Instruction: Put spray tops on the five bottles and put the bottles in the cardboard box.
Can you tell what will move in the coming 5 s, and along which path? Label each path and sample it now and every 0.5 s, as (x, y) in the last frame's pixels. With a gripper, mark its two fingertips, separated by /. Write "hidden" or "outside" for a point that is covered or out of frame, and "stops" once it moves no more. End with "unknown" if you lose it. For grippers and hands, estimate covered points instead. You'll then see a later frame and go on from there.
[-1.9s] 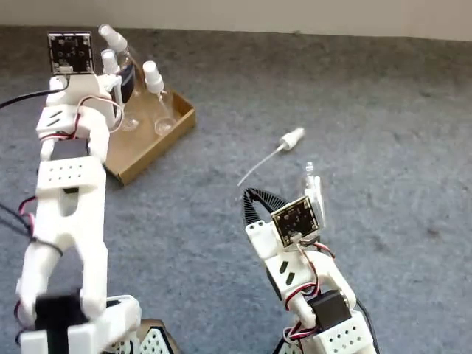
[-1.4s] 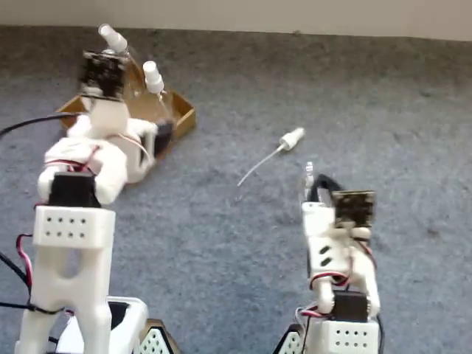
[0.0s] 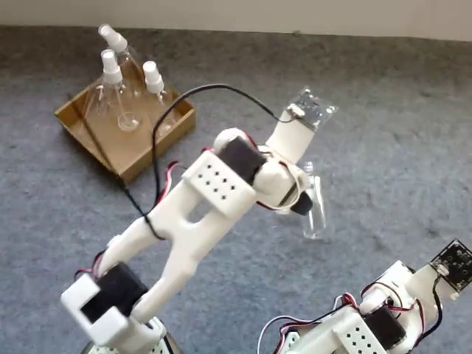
clear plastic bottle: (313, 203) (313, 203) (313, 203) (312, 203) (310, 203) (308, 200) (299, 196) (262, 196) (226, 197) (200, 203) (189, 216)
left gripper: (270, 192)/(307, 209) (283, 186)/(325, 195) (295, 180)/(343, 180) (297, 186)/(341, 184) (296, 194)/(333, 194) (296, 194)/(327, 199) (290, 185)/(318, 200) (255, 184)/(285, 201) (221, 182)/(252, 202) (195, 187)/(227, 208) (183, 201)/(212, 221)

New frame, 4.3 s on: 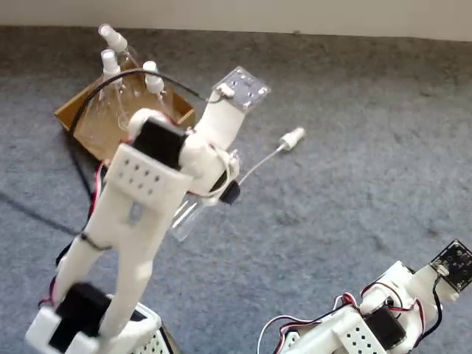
clear plastic bottle: (204, 198) (193, 211) (182, 224) (174, 234) (175, 234) (176, 233) (178, 235) (178, 237) (178, 237) (178, 237) (184, 204)
left gripper: (200, 181)/(232, 203) (187, 196)/(218, 216) (175, 210)/(204, 229) (165, 221)/(193, 239) (167, 220)/(194, 238) (168, 219)/(195, 237) (170, 223)/(195, 241) (169, 232)/(195, 251) (169, 232)/(193, 253) (169, 232)/(193, 252) (172, 199)/(200, 218)

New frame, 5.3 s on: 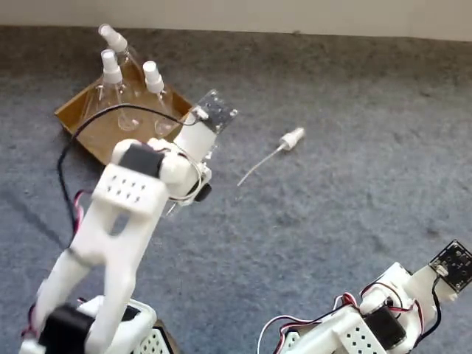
clear plastic bottle: (187, 184) (173, 177) (156, 184) (152, 182) (147, 181) (147, 183) (147, 185) (148, 187) (150, 189) (167, 191) (189, 199)
white spray top with tube: (279, 150) (279, 150) (279, 150) (279, 150) (279, 150) (279, 150) (279, 150) (280, 150) (282, 151) (294, 144) (311, 111)
left gripper: (173, 179)/(204, 198) (154, 164)/(198, 181) (140, 170)/(189, 178) (135, 169)/(184, 174) (130, 169)/(180, 169) (129, 173)/(179, 172) (130, 175)/(179, 175) (131, 177)/(180, 178) (133, 178)/(181, 179) (153, 177)/(200, 181) (176, 181)/(221, 192)
right gripper: (404, 280)/(409, 281) (394, 271)/(398, 273) (381, 252)/(386, 252) (370, 232)/(382, 233) (360, 212)/(378, 214) (333, 178)/(358, 184) (301, 150)/(324, 161) (283, 135)/(303, 148) (284, 140)/(299, 150) (295, 133)/(309, 140) (314, 90)/(331, 94)

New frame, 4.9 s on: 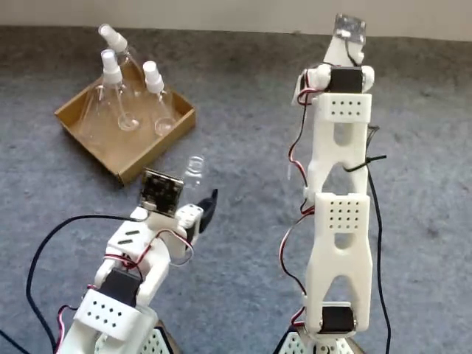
clear plastic bottle: (184, 196) (206, 209) (213, 211) (222, 219) (249, 240) (253, 238) (254, 240) (254, 240) (250, 235) (245, 230) (243, 227)
white spray top with tube: (308, 119) (322, 77) (335, 101) (323, 127) (333, 166) (326, 163) (316, 155) (307, 152) (284, 174) (263, 198) (256, 202)
left gripper: (172, 178)/(217, 189) (195, 190)/(237, 206) (201, 191)/(243, 209) (211, 202)/(253, 219) (240, 226)/(280, 249) (245, 219)/(286, 245) (244, 218)/(285, 246) (244, 218)/(285, 246) (239, 214)/(277, 244) (233, 209)/(270, 241) (231, 208)/(267, 238)
right gripper: (312, 99)/(328, 103) (322, 55)/(341, 58) (330, 72)/(358, 75) (313, 98)/(347, 102) (325, 136)/(358, 139) (318, 139)/(351, 142) (306, 134)/(340, 136) (296, 131)/(329, 131) (275, 158)/(306, 156) (256, 188)/(283, 183) (253, 199)/(280, 190)

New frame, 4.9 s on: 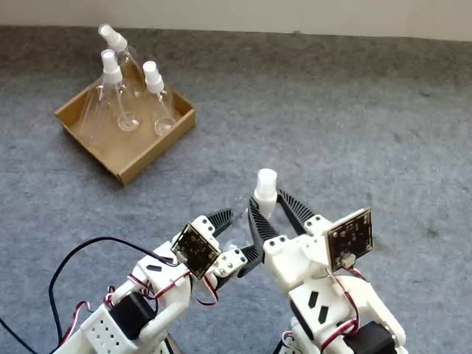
clear plastic bottle: (245, 229) (235, 219) (232, 215) (223, 205) (199, 178) (197, 151) (213, 138) (234, 144) (238, 146) (240, 154) (234, 162)
white spray top with tube: (258, 204) (246, 192) (242, 188) (233, 177) (206, 151) (204, 120) (215, 101) (230, 104) (233, 108) (225, 121) (214, 131)
left gripper: (233, 209)/(268, 240) (221, 201)/(259, 229) (216, 198)/(260, 218) (205, 186)/(254, 200) (176, 159)/(233, 167) (173, 132)/(232, 138) (189, 118)/(244, 121) (208, 126)/(263, 126) (212, 129)/(267, 130) (211, 133)/(269, 134) (202, 143)/(262, 144)
right gripper: (251, 198)/(277, 190) (258, 203)/(290, 187) (266, 194)/(282, 187) (268, 190)/(273, 188) (262, 191)/(266, 190) (249, 187)/(253, 185) (235, 184)/(240, 182) (228, 184)/(233, 182) (227, 184)/(232, 181) (243, 179)/(247, 177) (256, 171)/(261, 168)

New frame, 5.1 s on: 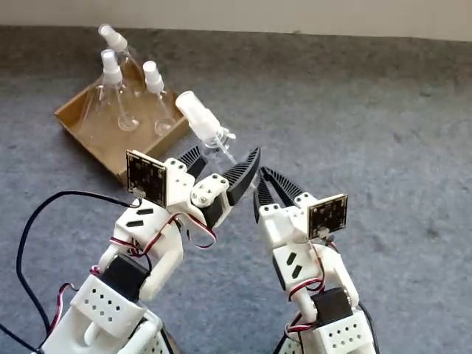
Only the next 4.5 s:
clear plastic bottle: (232, 164) (176, 148) (153, 136) (130, 125) (122, 123) (122, 129) (123, 136) (125, 138) stops
white spray top with tube: (212, 133) (162, 114) (139, 103) (116, 91) (109, 89) (110, 97) (113, 106) (114, 108) stops
left gripper: (200, 145)/(260, 147) (145, 131)/(198, 128) (124, 122)/(173, 119) (104, 113)/(148, 111) (98, 110)/(139, 108) (98, 113)/(137, 110) (100, 118)/(138, 114) (102, 120)/(140, 116) (101, 121)/(142, 116) (100, 121)/(145, 117)

